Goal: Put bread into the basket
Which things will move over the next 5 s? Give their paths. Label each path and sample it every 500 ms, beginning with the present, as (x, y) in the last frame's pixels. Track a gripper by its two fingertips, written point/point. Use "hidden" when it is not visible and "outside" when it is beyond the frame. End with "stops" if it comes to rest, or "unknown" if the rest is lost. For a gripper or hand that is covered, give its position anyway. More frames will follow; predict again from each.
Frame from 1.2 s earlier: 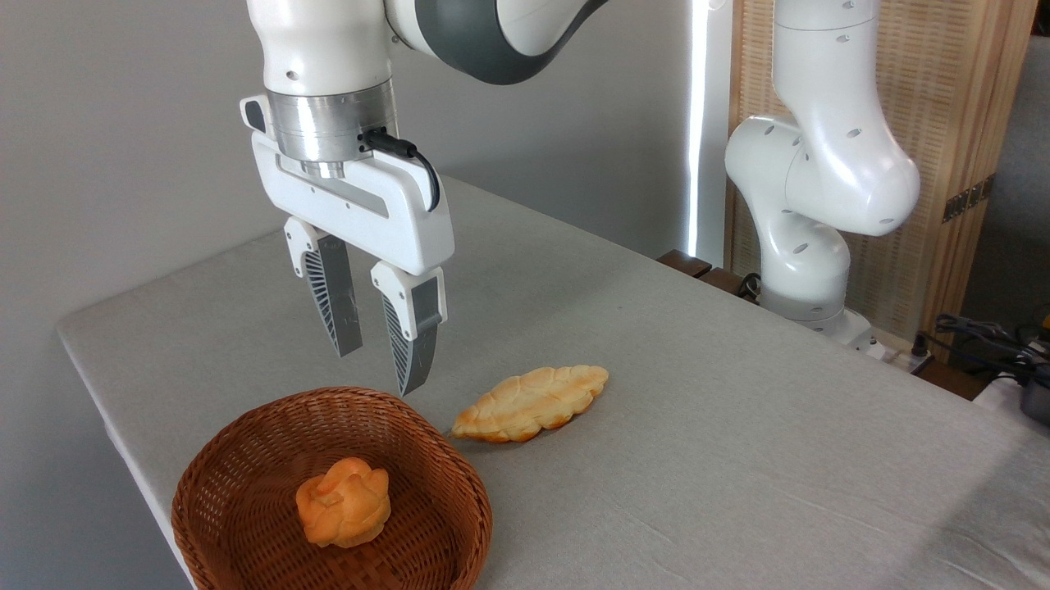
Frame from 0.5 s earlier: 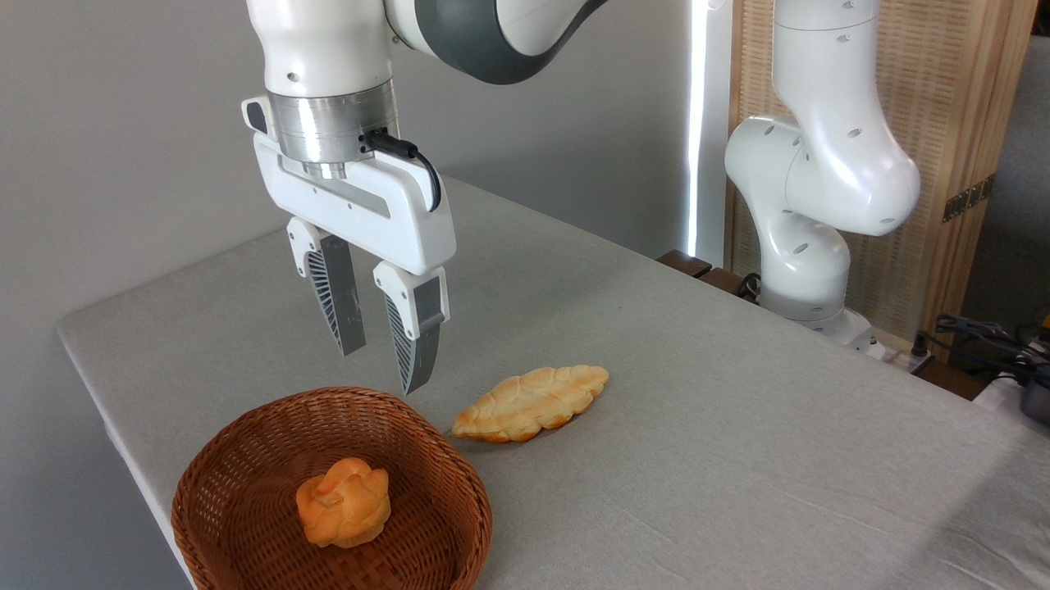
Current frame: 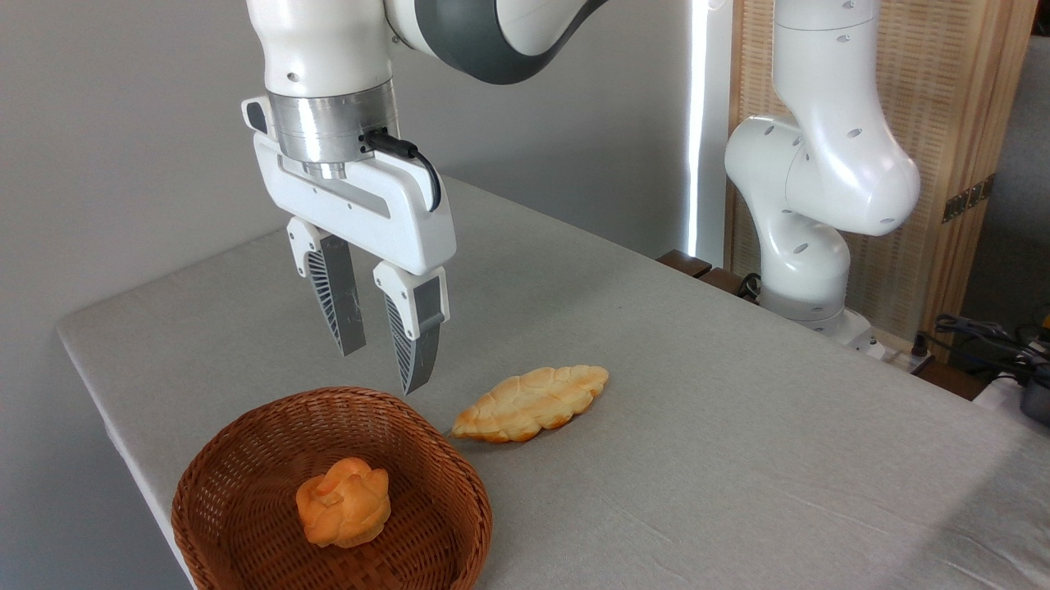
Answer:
robot gripper: (353, 351)/(413, 390) (353, 351)/(414, 390) (360, 349)/(420, 389) (374, 349)/(434, 388) (424, 352)/(476, 392) (472, 358)/(513, 399) (504, 368)/(534, 407) (514, 378)/(541, 415) (516, 385)/(543, 423) (509, 386)/(537, 423) (506, 389)/(533, 425)

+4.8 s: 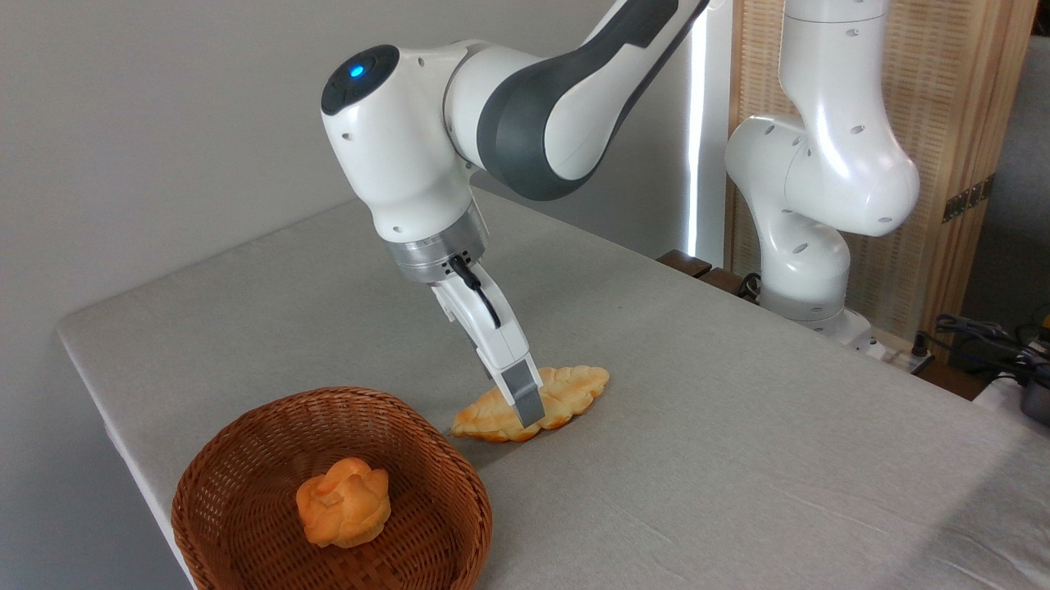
long braided bread: (532, 403) (532, 403) (532, 403) (532, 403) (532, 400) (532, 385) (441, 351) (335, 375) (312, 413) (297, 437) (278, 464)
robot gripper: (505, 387)/(533, 423) (506, 391)/(533, 428) (508, 393)/(533, 429) (512, 400)/(530, 426) (512, 396)/(530, 420) (512, 375)/(530, 398) (425, 336)/(443, 362) (318, 357)/(338, 385) (295, 397)/(317, 428) (293, 393)/(321, 435) (289, 376)/(330, 432)

